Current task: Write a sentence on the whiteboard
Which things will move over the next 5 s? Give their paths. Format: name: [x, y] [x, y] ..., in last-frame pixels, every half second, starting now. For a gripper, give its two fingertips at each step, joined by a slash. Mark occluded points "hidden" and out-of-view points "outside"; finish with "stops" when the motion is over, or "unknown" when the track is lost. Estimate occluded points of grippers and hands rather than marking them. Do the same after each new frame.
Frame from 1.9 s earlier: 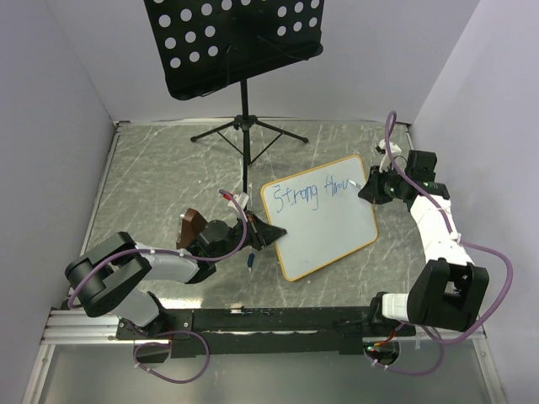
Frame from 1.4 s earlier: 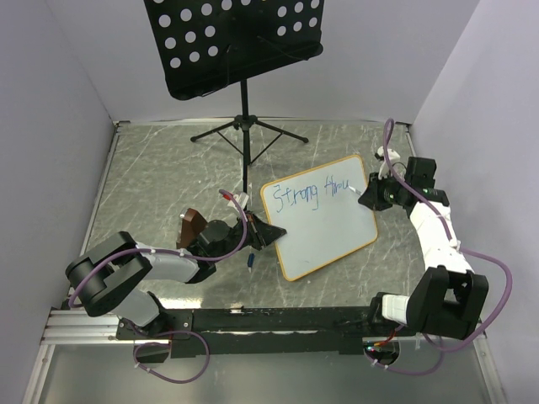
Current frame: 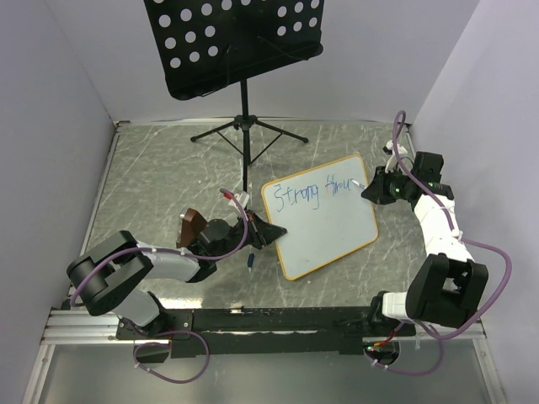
white marker pen: [365, 188] [365, 194] [367, 189] [368, 192] [366, 200] [367, 189] [370, 179] [369, 184] [368, 192] [369, 189] [372, 188]
robot's right gripper: [362, 194]/[364, 193] [363, 200]/[364, 200] [366, 194]/[367, 194] [366, 196]/[367, 196] [362, 212]/[364, 212] [367, 186]/[368, 186] [368, 184]/[369, 184] [368, 186]/[369, 185] [365, 201]/[367, 201] [367, 194]/[369, 193] [369, 191]/[370, 190]

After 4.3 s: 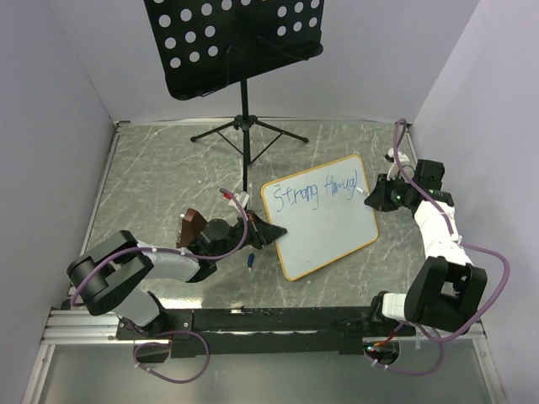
white marker pen: [368, 195] [371, 185] [372, 191] [373, 188] [347, 209] [336, 221] [330, 228] [322, 233] [323, 227] [321, 228] [321, 232]
robot's right gripper: [365, 201]/[367, 201] [368, 190]/[370, 190] [370, 199]/[372, 199] [373, 195]/[375, 194] [346, 216]/[347, 215] [334, 231]/[335, 229] [333, 232]/[334, 230] [323, 240]/[324, 238] [324, 232]/[325, 231] [321, 233]/[322, 231] [321, 238]/[322, 236]

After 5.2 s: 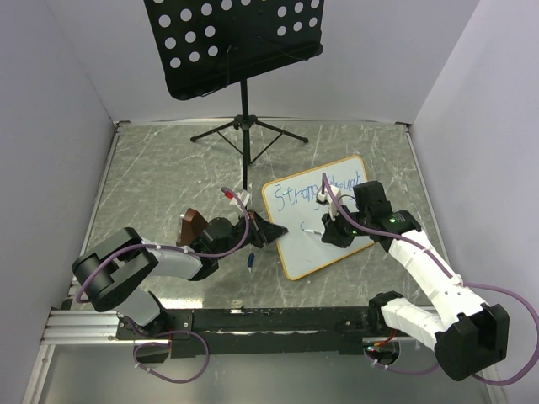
white marker pen: [321, 233] [323, 241] [325, 230] [327, 226] [329, 224] [328, 226] [328, 228] [329, 233] [327, 228] stops
robot's right gripper: [322, 239]/[323, 237] [324, 246]/[325, 244] [325, 236]/[326, 234] [326, 233]/[327, 232] [330, 228]/[331, 227] [327, 226]/[328, 225] [329, 232]/[330, 230] [331, 241]/[332, 239] [328, 230]/[329, 229] [328, 230]/[329, 228] [331, 239]/[332, 237]

